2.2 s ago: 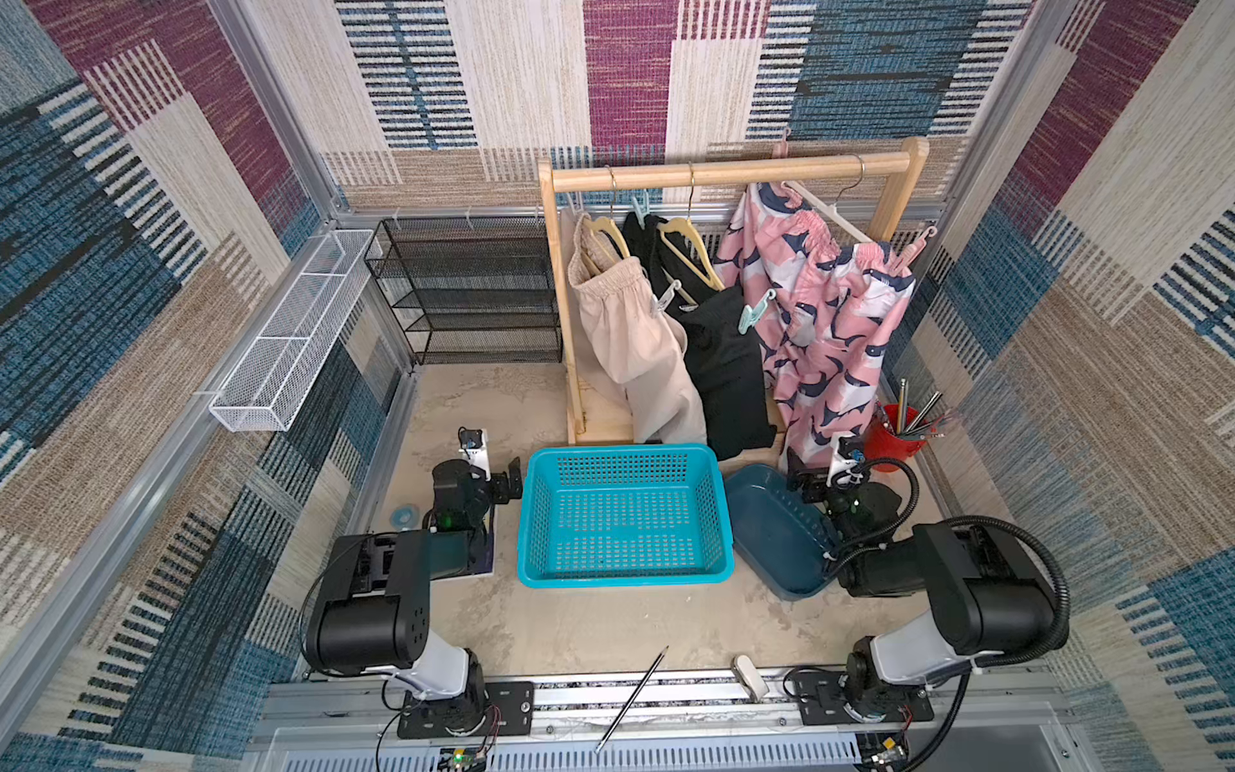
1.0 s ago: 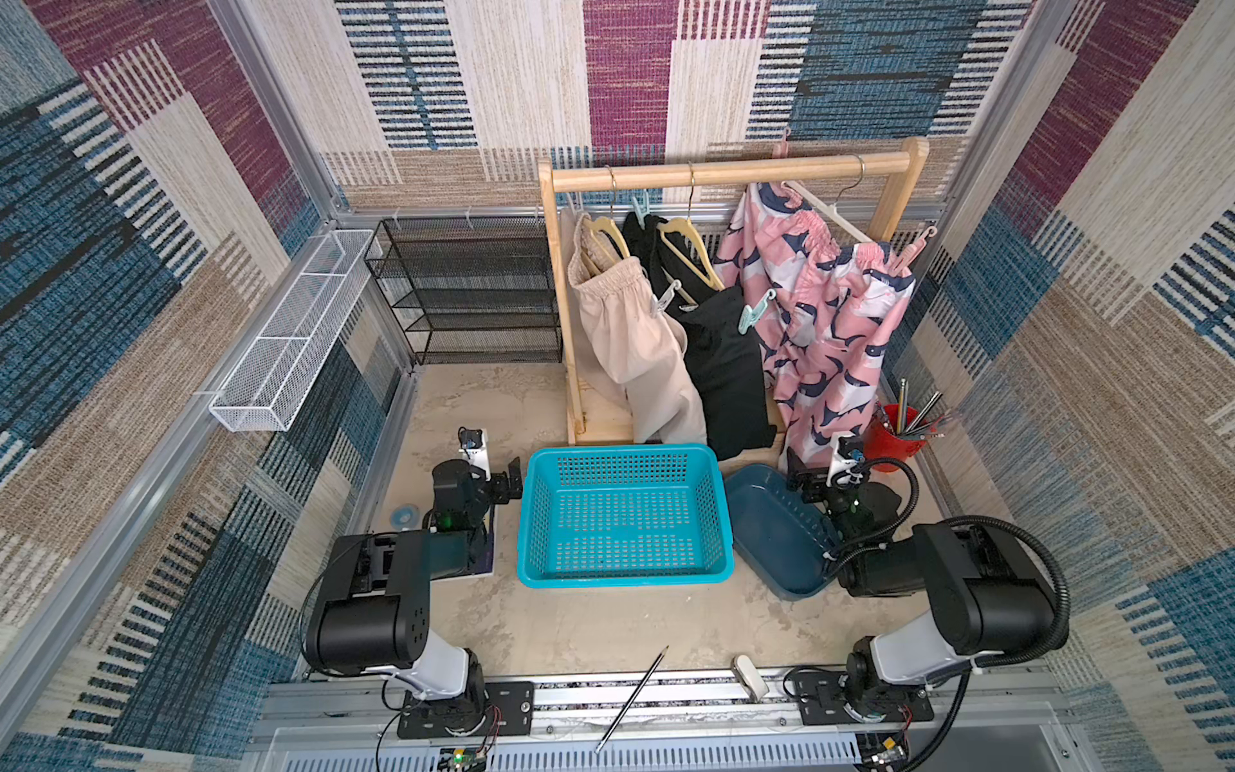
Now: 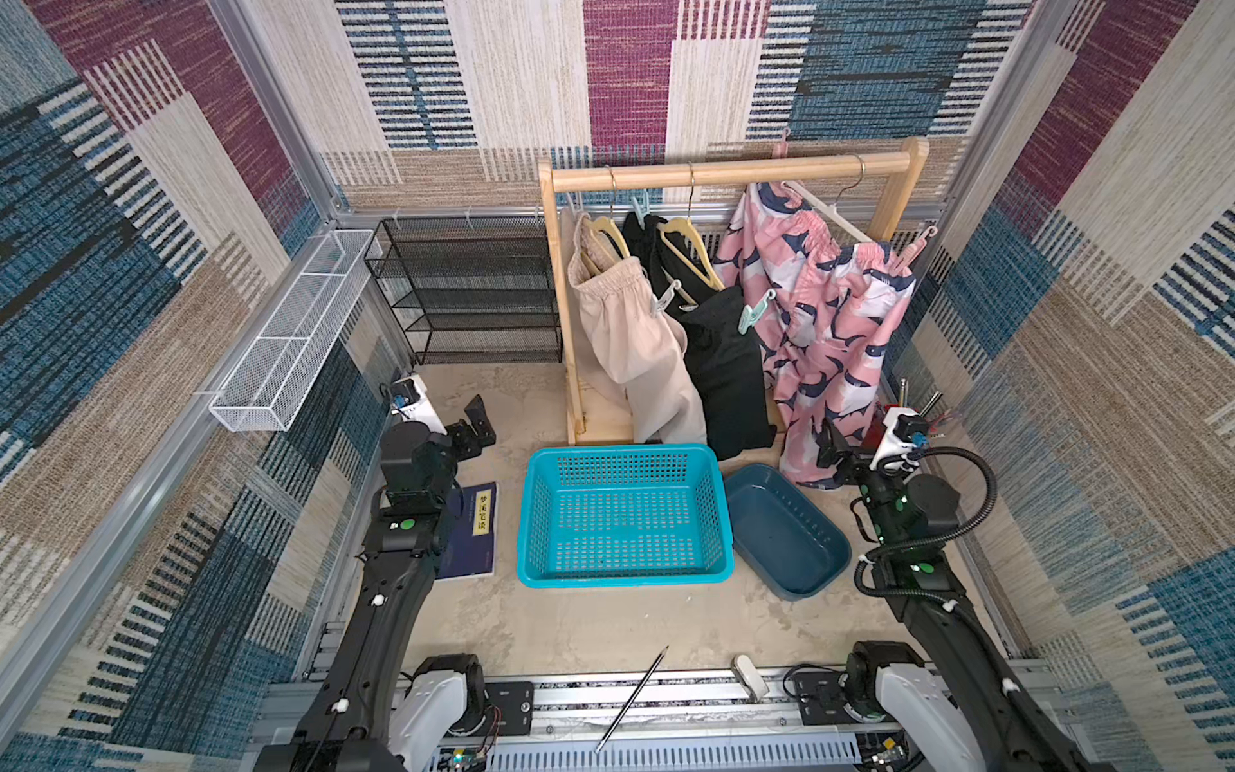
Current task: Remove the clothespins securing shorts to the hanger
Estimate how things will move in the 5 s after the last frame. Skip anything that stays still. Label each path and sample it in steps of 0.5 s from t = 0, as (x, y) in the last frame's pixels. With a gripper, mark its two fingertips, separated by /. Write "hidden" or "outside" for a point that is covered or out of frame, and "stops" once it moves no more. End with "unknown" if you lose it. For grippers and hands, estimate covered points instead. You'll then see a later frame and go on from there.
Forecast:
yellow hanger: (614, 239) (614, 239) (614, 239) (614, 239) (614, 239) (614, 239) (614, 239) (614, 238) (614, 235) (621, 229) (640, 240)
white clothespin: (668, 295) (668, 295) (668, 295) (668, 295) (668, 295) (668, 295) (668, 295) (670, 295) (675, 291) (686, 286) (708, 300)
robot's left gripper: (427, 415)/(480, 399) (468, 417)/(514, 406) (475, 427)/(520, 413) (479, 426)/(522, 411) (479, 425)/(522, 411) (481, 429)/(524, 415) (484, 429)/(525, 414) stops
robot's right gripper: (827, 419)/(881, 422) (794, 401)/(841, 399) (711, 395)/(759, 375) (666, 374)/(709, 351) (637, 317)/(675, 300) (644, 329)/(680, 314) (656, 331)/(689, 317) (653, 327)/(675, 317) (665, 315)/(667, 314) (672, 303)/(675, 302) (694, 315)/(696, 314)

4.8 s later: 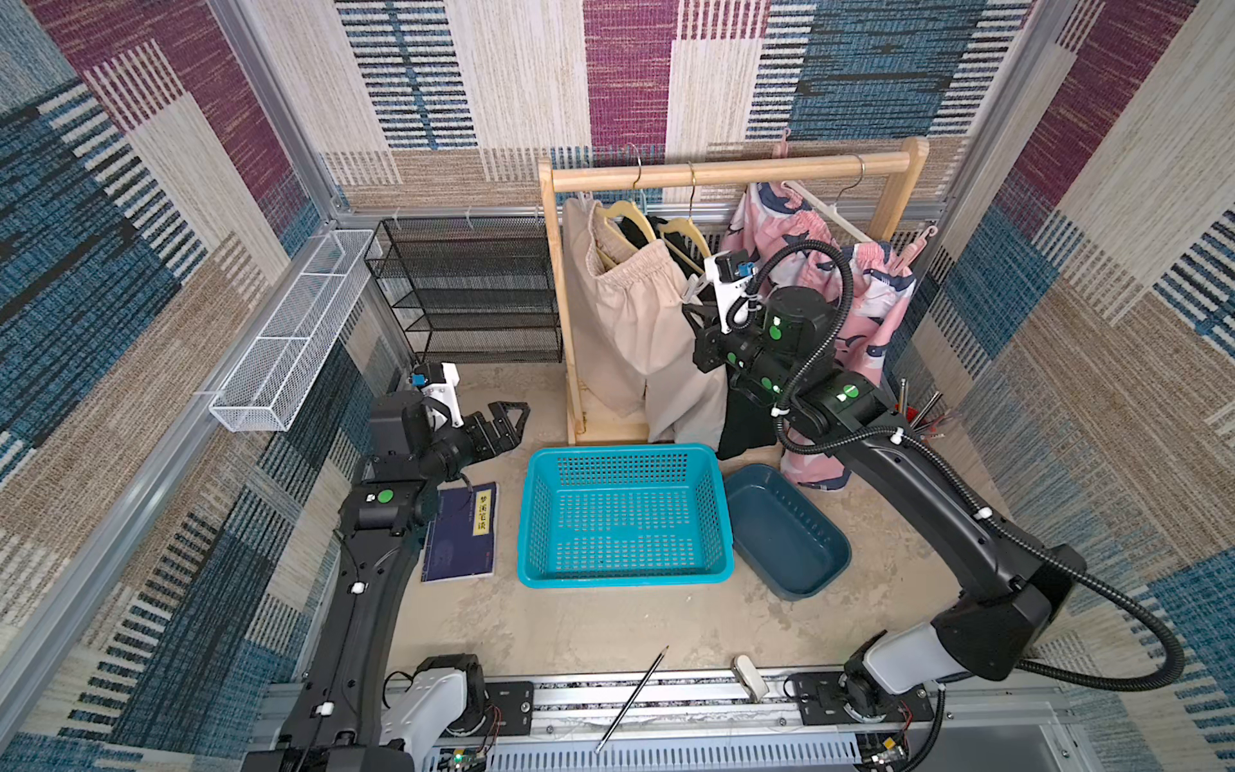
beige shorts: (645, 330) (658, 348) (676, 361) (683, 381) (678, 399) (670, 411) (663, 420) (657, 418) stops
yellow hanger: (631, 226) (654, 261) (677, 284) (672, 309) (654, 328) (640, 341) (629, 350) (629, 344) (629, 340) (633, 337) (641, 334)
white clothespin: (697, 288) (726, 318) (763, 336) (775, 351) (765, 361) (753, 367) stops
white clothespin: (585, 197) (606, 229) (622, 251) (603, 281) (578, 305) (563, 321) (550, 333) (543, 328) (537, 324) (539, 320) (546, 315)
robot's left gripper: (486, 422)/(527, 407) (492, 419)/(531, 405) (512, 402)/(546, 394) (524, 360)/(551, 361) (521, 352)/(545, 352) (514, 354)/(537, 352) (513, 359)/(535, 357) (512, 366)/(529, 365) (519, 358)/(525, 358) stops
robot's right gripper: (685, 307)/(687, 306) (708, 346)/(710, 345) (739, 362)/(741, 361) (754, 386)/(756, 384) (745, 395)/(746, 394) (728, 406)/(729, 405) (724, 410)/(724, 409) (726, 398)/(727, 396) stops

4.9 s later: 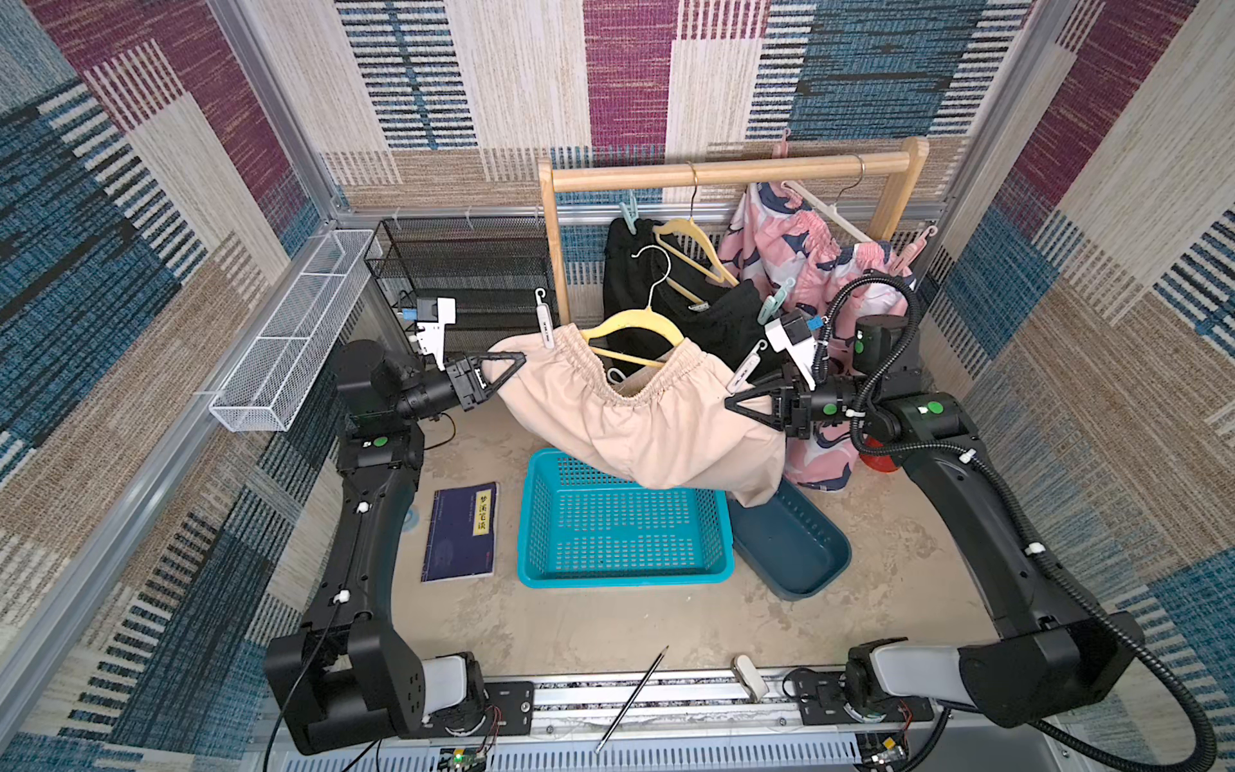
beige shorts: (648, 415) (650, 411) (641, 387) (632, 365) (621, 349) (627, 372) (646, 397) (650, 411) (647, 430) (646, 444) (640, 452)
yellow hanger: (639, 336) (648, 329) (637, 297) (628, 262) (624, 225) (617, 229) (646, 267) (653, 291) (651, 323) (648, 346) (638, 361)
white clothespin: (747, 365) (754, 356) (741, 313) (733, 269) (740, 227) (733, 223) (759, 262) (755, 283) (748, 317) (739, 343) (722, 358)
white clothespin: (544, 317) (551, 309) (537, 287) (520, 264) (498, 239) (494, 252) (540, 284) (553, 305) (557, 337) (561, 358) (555, 372)
robot's left gripper: (525, 358)/(526, 358) (524, 349)/(524, 350) (517, 337)/(517, 337) (500, 316)/(501, 317) (481, 298)/(482, 299) (476, 309)/(475, 310) (529, 339)/(529, 339) (542, 350)/(542, 350) (545, 381)/(545, 381) (550, 403)/(550, 403) (543, 411)/(543, 411)
robot's right gripper: (724, 403)/(724, 399) (726, 402)/(733, 383) (741, 387)/(766, 369) (759, 371)/(795, 363) (785, 351)/(827, 350) (789, 346)/(832, 345) (752, 404)/(784, 395) (709, 446)/(735, 432) (689, 464)/(713, 448) (640, 509)/(660, 488) (650, 514)/(672, 495)

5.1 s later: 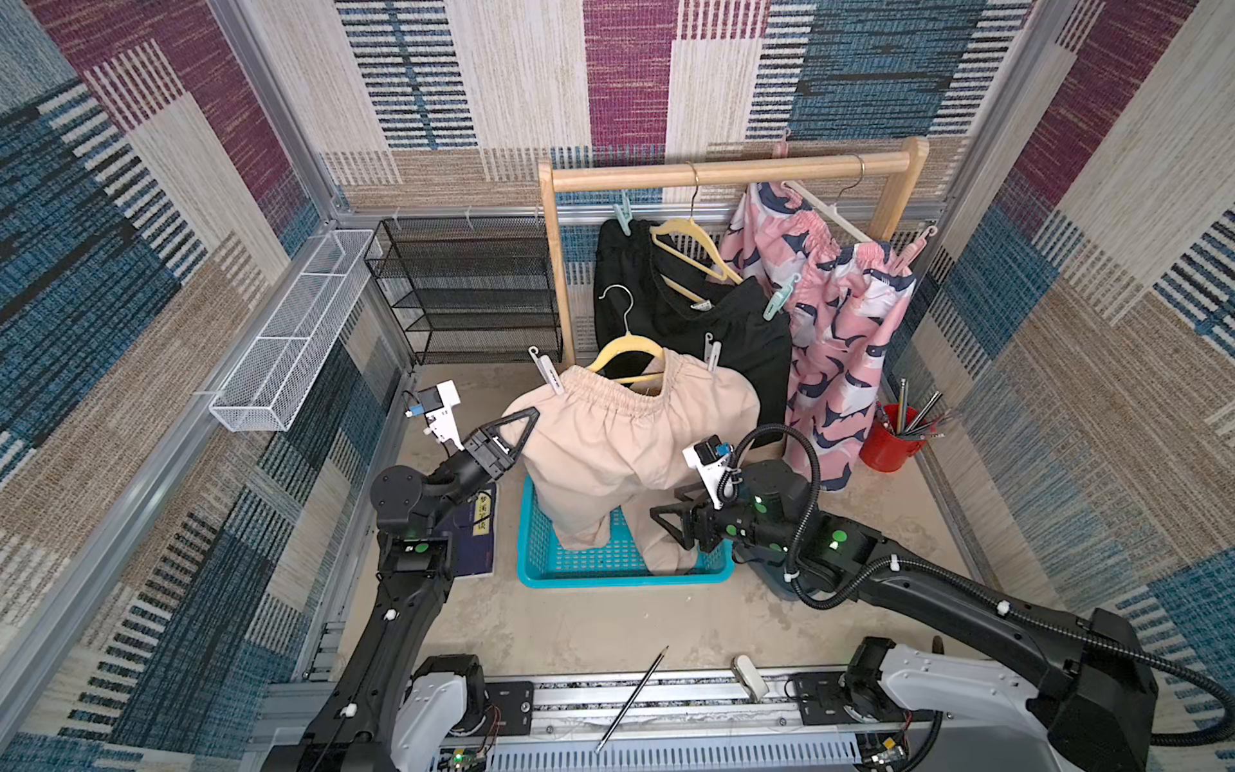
beige shorts: (633, 450) (629, 457) (639, 457) (640, 461) (642, 464) (645, 466) stops
yellow hanger: (629, 359) (627, 367) (645, 369) (652, 373) (659, 377) (661, 380) (664, 379) (663, 383) (661, 388) stops
white clothespin: (712, 355) (710, 363) (733, 369) (742, 377) (751, 386) (758, 389) (763, 389) (768, 395) stops
robot's left gripper: (535, 411)/(536, 411) (532, 417)/(533, 417) (537, 416)/(537, 416) (543, 419)/(543, 420) (545, 416)/(545, 417) (545, 416)/(545, 417) (545, 418)/(545, 419) (545, 421)/(545, 422) (546, 417)/(546, 430) (539, 412)/(554, 434) (529, 406)/(549, 423)
robot's right gripper: (651, 513)/(674, 494) (696, 425)/(722, 416) (773, 397)/(802, 392) (758, 428)/(776, 415) (750, 447)/(761, 432) (750, 454)/(758, 435) (753, 447)/(758, 427) (755, 434)/(756, 430) (754, 438)/(754, 436) (752, 447)/(752, 445) (756, 450)/(755, 449)

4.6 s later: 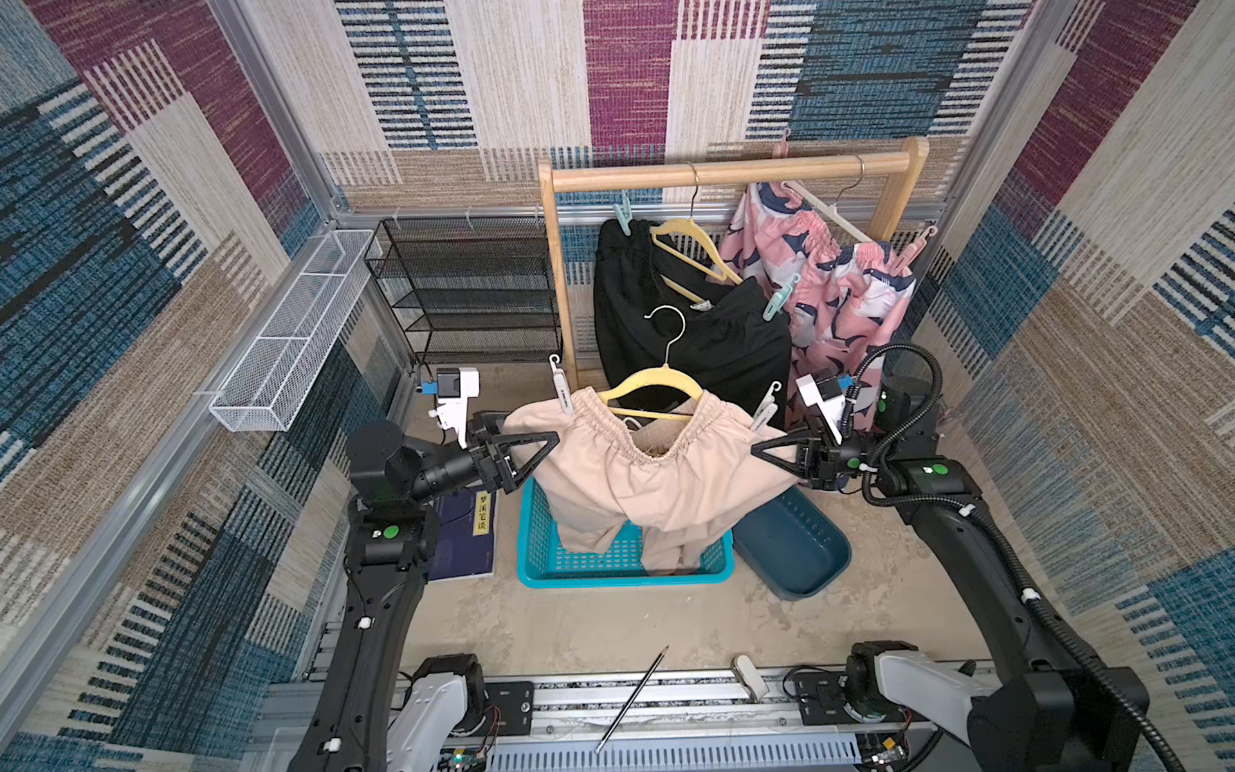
beige shorts: (648, 475) (652, 474) (656, 473) (655, 476) (653, 479) (650, 480) (640, 473) (631, 463) (631, 462) (629, 470) (624, 477)
yellow hanger: (658, 392) (657, 392) (656, 392) (655, 395) (653, 398) (652, 399) (643, 389) (631, 373) (635, 373) (633, 385) (627, 394)
white clothespin: (766, 405) (767, 403) (768, 401) (767, 403) (765, 404) (758, 403) (733, 386) (715, 362) (723, 363) (716, 379) (704, 392)
white clothespin: (560, 382) (562, 383) (565, 384) (562, 390) (558, 396) (557, 401) (551, 398) (540, 386) (540, 385) (543, 396) (544, 402)
robot's left gripper: (539, 416)/(556, 436) (530, 408)/(549, 424) (525, 413)/(548, 430) (519, 403)/(542, 416) (534, 424)/(546, 433) (550, 435)/(551, 436) (547, 433)/(548, 433) (534, 420)/(534, 421) (535, 420)/(535, 421) (539, 431)/(540, 432) (538, 434)/(539, 435)
robot's right gripper: (753, 448)/(752, 446) (756, 450)/(755, 449) (756, 446)/(756, 444) (756, 458)/(756, 456) (755, 451)/(755, 450) (750, 444)/(750, 443) (762, 431)/(779, 421) (767, 465)/(790, 470) (713, 486)/(735, 484) (678, 516)/(699, 509) (715, 495)/(735, 494)

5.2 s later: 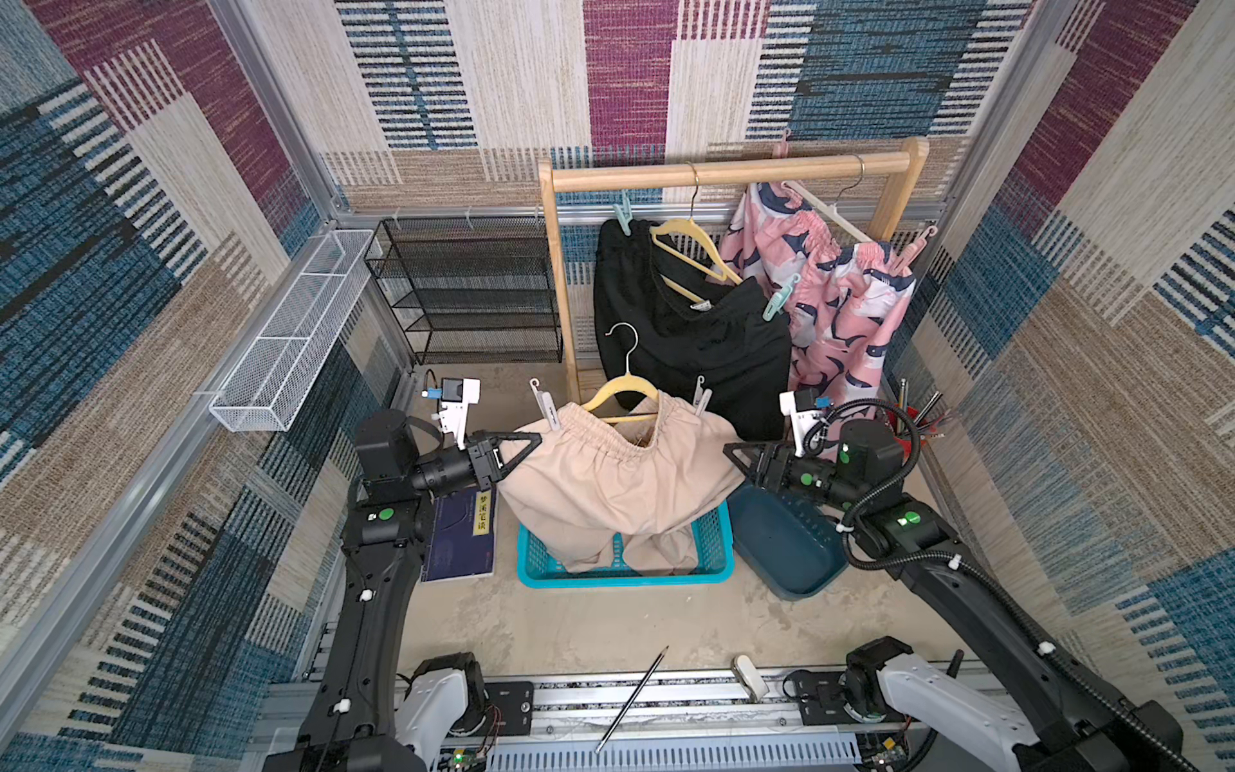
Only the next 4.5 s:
beige shorts: (621, 481) (634, 493) (643, 501) stops
yellow hanger: (625, 398) (648, 418) (663, 433) stops
white clothespin: (700, 396) (731, 425) (751, 443) (754, 444) (756, 445) (756, 440) (759, 444) (772, 494) (772, 517) (764, 521)
white clothespin: (544, 403) (564, 417) (576, 427) stops
robot's left gripper: (538, 437)/(539, 438) (554, 451)/(554, 452) (565, 460)/(565, 461) stops
robot's right gripper: (726, 448)/(742, 447) (757, 444)/(762, 437) (752, 450)/(754, 436) (752, 449)/(751, 433) (751, 447)/(750, 434) (748, 439)/(748, 437) (758, 411)/(758, 409) (778, 459)/(782, 460) (764, 502)/(782, 509) (775, 453)/(797, 458)

